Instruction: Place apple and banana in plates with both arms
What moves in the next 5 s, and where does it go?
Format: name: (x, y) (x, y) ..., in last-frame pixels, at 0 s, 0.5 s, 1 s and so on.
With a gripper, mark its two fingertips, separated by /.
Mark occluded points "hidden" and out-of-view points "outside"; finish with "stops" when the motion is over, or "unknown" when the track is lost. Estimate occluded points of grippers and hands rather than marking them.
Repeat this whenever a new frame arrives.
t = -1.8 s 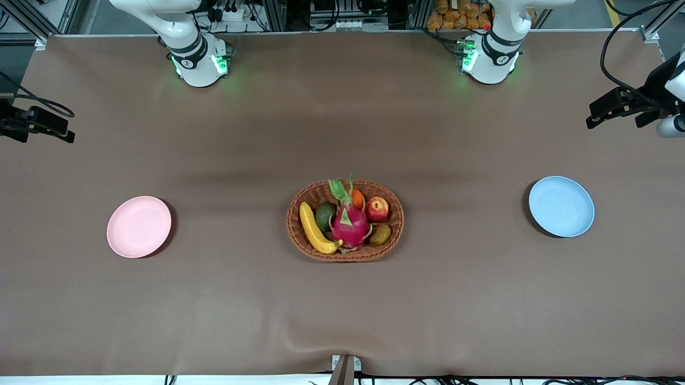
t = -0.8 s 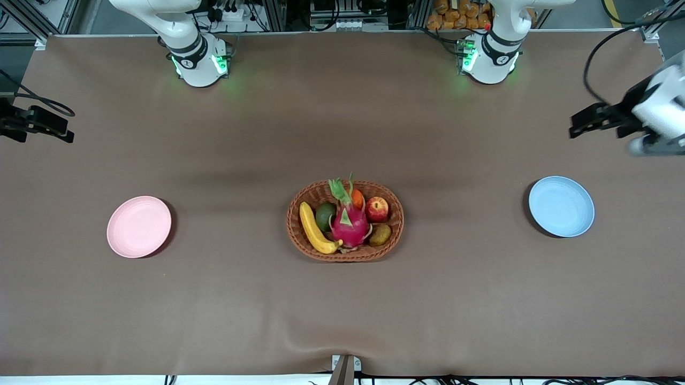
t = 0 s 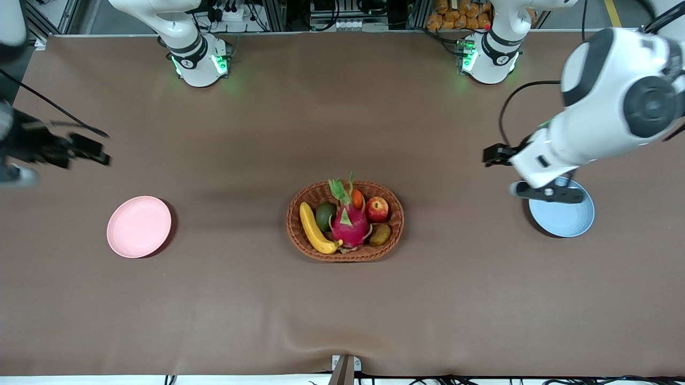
robot's left gripper: (487, 164)/(526, 169) (419, 170)/(452, 185) (395, 180)/(422, 200) (379, 183)/(403, 203) (372, 192)/(395, 211) (365, 195)/(387, 214) (363, 195)/(385, 214) (366, 196)/(388, 216) (367, 199)/(387, 217) (372, 201)/(388, 216) (406, 180)/(428, 192)
robot's right gripper: (73, 165)/(109, 162) (168, 218)/(200, 210) (178, 235)/(209, 226) (175, 238)/(204, 226) (177, 238)/(207, 226) (178, 238)/(208, 226) (180, 238)/(209, 225) (180, 238)/(210, 226) (182, 238)/(211, 225) (183, 238)/(212, 225) (204, 250)/(235, 236)

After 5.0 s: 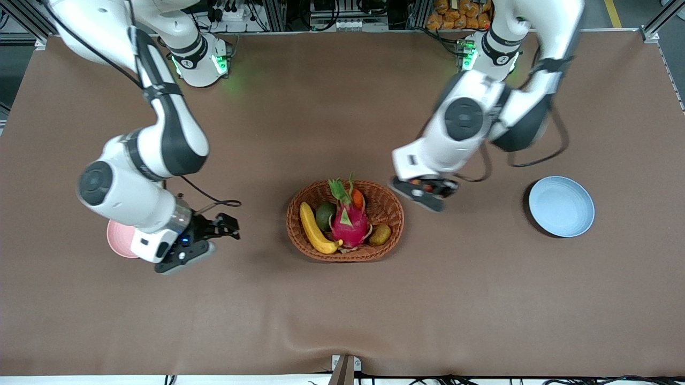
red apple: hidden (483, 182) (533, 175) (557, 179) (566, 187) (563, 191) (561, 194) stops
yellow banana: (316, 231) (316, 231) (316, 231) (316, 231) (316, 231) (315, 232) (315, 232) (315, 232) (314, 232) (296, 233) (247, 229)
robot's left gripper: (409, 180)/(432, 193) (475, 179)/(500, 186) (526, 165)/(550, 171) (562, 168)/(584, 176) (561, 182)/(582, 190) (562, 189)/(584, 198) (560, 193)/(581, 202) (558, 192)/(586, 204) (574, 190)/(604, 204) (590, 198)/(623, 213) (595, 207)/(629, 223)
robot's right gripper: (206, 251)/(237, 236) (260, 252)/(290, 241) (304, 252)/(332, 240) (317, 250)/(345, 238) (317, 252)/(344, 239) (308, 259)/(336, 246) (312, 258)/(336, 245) (321, 255)/(332, 249) (323, 254)/(332, 249) (311, 254)/(321, 249) (235, 262)/(247, 259)

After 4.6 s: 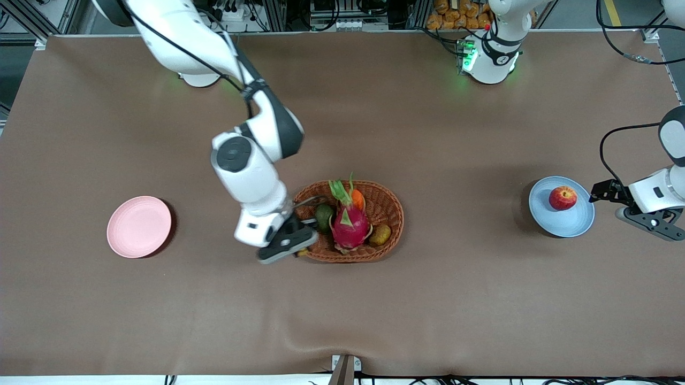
yellow banana: (289, 233) (231, 227) (174, 222) (130, 218) (137, 222) stops
robot's left gripper: (593, 200)/(626, 215) (592, 210)/(627, 226) (592, 209)/(632, 225) (587, 169)/(629, 174) (600, 122)/(643, 125) (608, 117)/(653, 119) (608, 121)/(652, 121) stops
robot's right gripper: (298, 254)/(309, 249) (205, 263)/(217, 260) (127, 257)/(138, 257) (118, 249)/(128, 249) (122, 247)/(137, 247) (83, 227)/(115, 225) (67, 174)/(104, 175) (38, 139)/(79, 141) (27, 131)/(70, 133) (20, 131)/(63, 133) (13, 131)/(56, 133)

